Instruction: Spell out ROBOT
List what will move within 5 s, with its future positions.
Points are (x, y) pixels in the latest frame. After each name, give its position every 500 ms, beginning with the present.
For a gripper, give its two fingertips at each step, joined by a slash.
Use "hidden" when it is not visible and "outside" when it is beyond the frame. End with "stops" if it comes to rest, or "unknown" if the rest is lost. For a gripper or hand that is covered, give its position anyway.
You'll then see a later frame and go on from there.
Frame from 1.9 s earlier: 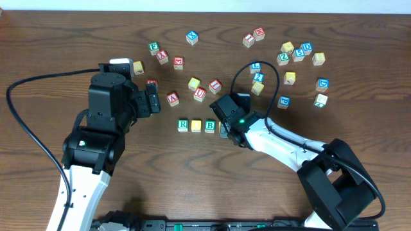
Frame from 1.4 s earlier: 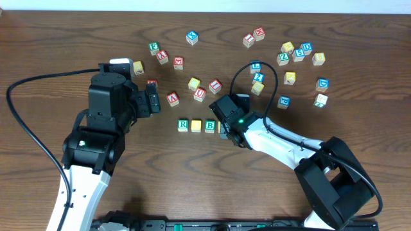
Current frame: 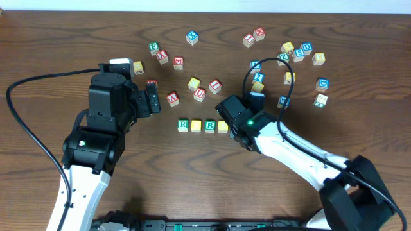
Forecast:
yellow O block: (223, 127) (223, 127) (223, 127) (221, 127) (219, 127) (217, 127) stops
robot's left gripper: (118, 87)/(153, 85) (118, 87)/(153, 85) (118, 87)/(153, 85) (118, 87)/(153, 85) (118, 87)/(153, 85) (118, 87)/(153, 85) (118, 87)/(153, 85) (118, 87)/(153, 85) (118, 87)/(153, 85) (118, 87)/(153, 85) (142, 121)/(153, 121)
robot's right gripper: (250, 125)/(250, 125) (246, 127)/(246, 127) (243, 122)/(243, 122) (240, 123)/(240, 123) (236, 123)/(236, 123) (235, 124)/(235, 124) (234, 124)/(234, 124) (231, 124)/(231, 124) (252, 127)/(252, 127) (259, 79)/(295, 82) (262, 80)/(300, 78)

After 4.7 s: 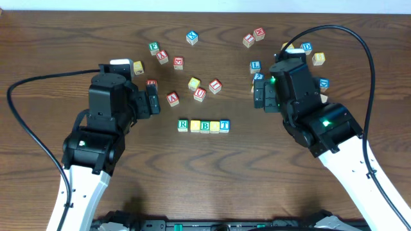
robot's left gripper: (118, 88)/(153, 86) (162, 133)/(163, 133) (171, 124)/(172, 124) (175, 117)/(176, 117) (180, 122)/(181, 122) (176, 123)/(177, 123) (142, 105)/(168, 107) (139, 109)/(166, 111) (135, 108)/(170, 112) stops
robot's right gripper: (260, 83)/(299, 82) (262, 80)/(300, 78) (262, 81)/(301, 79) (262, 82)/(301, 80) (262, 82)/(301, 80) (262, 83)/(300, 80) (253, 88)/(271, 85) (259, 87)/(259, 87) (231, 94)/(231, 94) (225, 105)/(225, 105) (224, 111)/(224, 111)

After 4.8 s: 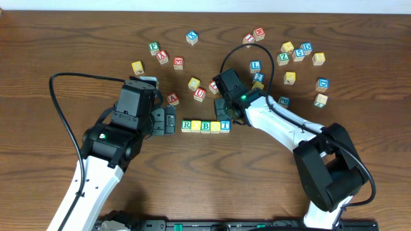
robot's right gripper: (226, 109)/(226, 109) (223, 114)/(223, 114) (224, 117)/(224, 117) (230, 114)/(230, 114) (236, 125)/(236, 125) (234, 128)/(234, 128) (233, 128)/(233, 128) (242, 124)/(242, 124) (242, 108)/(242, 108) (233, 107)/(233, 107) (204, 125)/(204, 125)

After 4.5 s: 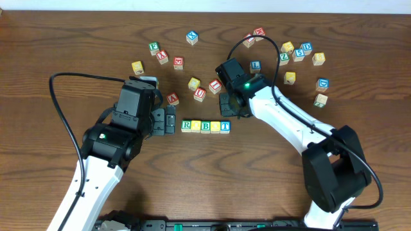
robot's left gripper: (135, 108)/(170, 112) (135, 108)/(170, 112) (135, 108)/(170, 112) (130, 111)/(166, 115) (100, 113)/(136, 112) (95, 113)/(132, 112) stops
robot's right gripper: (233, 107)/(233, 107) (204, 125)/(204, 125) (208, 128)/(208, 128) (208, 128)/(208, 128) (211, 134)/(211, 134) (204, 140)/(204, 140) (205, 141)/(205, 141) (206, 138)/(206, 138) (206, 137)/(206, 137) stops

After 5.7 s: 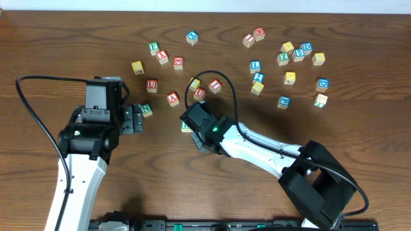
robot's left gripper: (95, 113)/(132, 113) (95, 113)/(132, 113) (95, 113)/(132, 113) (95, 113)/(132, 113) (95, 113)/(132, 113) (95, 113)/(132, 112) (128, 109)/(129, 109) (121, 102)/(154, 102) (121, 102)/(154, 102) (121, 102)/(154, 101) (92, 117)/(138, 124)
robot's right gripper: (208, 134)/(208, 134) (208, 134)/(208, 134) (208, 134)/(208, 134) (209, 138)/(209, 138) (223, 120)/(223, 120) (284, 79)/(284, 79) (297, 77)/(308, 79) (287, 75)/(321, 81) stops

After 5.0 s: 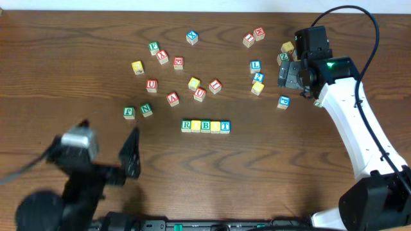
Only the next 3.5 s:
robot's left gripper: (92, 117)/(138, 124) (95, 118)/(138, 126) (112, 130)/(145, 131) stops
robot's right gripper: (287, 75)/(321, 81) (288, 75)/(322, 80) (288, 75)/(322, 81) (288, 75)/(322, 80) (307, 55)/(348, 65) (289, 122)/(333, 110) (286, 135)/(321, 127) (286, 135)/(321, 127)

